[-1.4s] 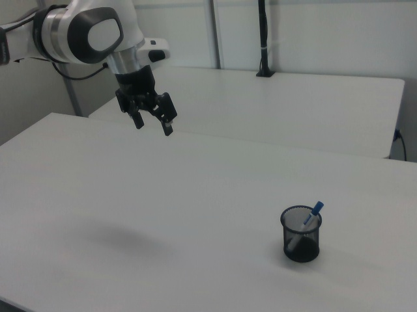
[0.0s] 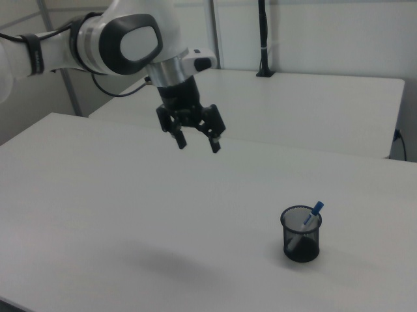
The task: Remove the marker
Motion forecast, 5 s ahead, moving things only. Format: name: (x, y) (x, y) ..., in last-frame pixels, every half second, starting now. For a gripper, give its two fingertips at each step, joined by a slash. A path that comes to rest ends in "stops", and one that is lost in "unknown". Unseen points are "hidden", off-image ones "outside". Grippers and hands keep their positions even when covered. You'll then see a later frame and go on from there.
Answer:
blue and white marker: (305, 227) (305, 227) (305, 227) (305, 227) (302, 215) (293, 181) (284, 147) (253, 177) (218, 215) (208, 227) (208, 229)
gripper: (217, 150)/(186, 147) (310, 185)/(278, 177) (332, 210)/(307, 192) (336, 216)/(315, 197) (329, 213)/(313, 198) (326, 203)/(322, 199) (311, 124)/(307, 120) (242, 161)/(237, 159) (229, 205)/(224, 204) (226, 211)/(213, 207) (235, 194)/(209, 186)

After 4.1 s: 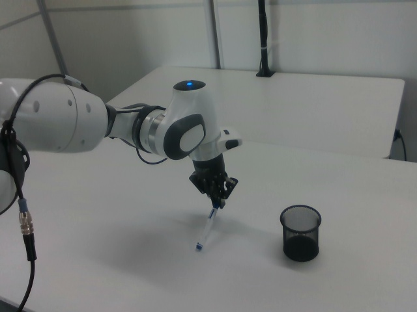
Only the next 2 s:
gripper: (223, 206)/(217, 205) (229, 211)/(210, 206) (230, 177)/(204, 170) (175, 129)/(149, 119) (156, 128)/(132, 118)

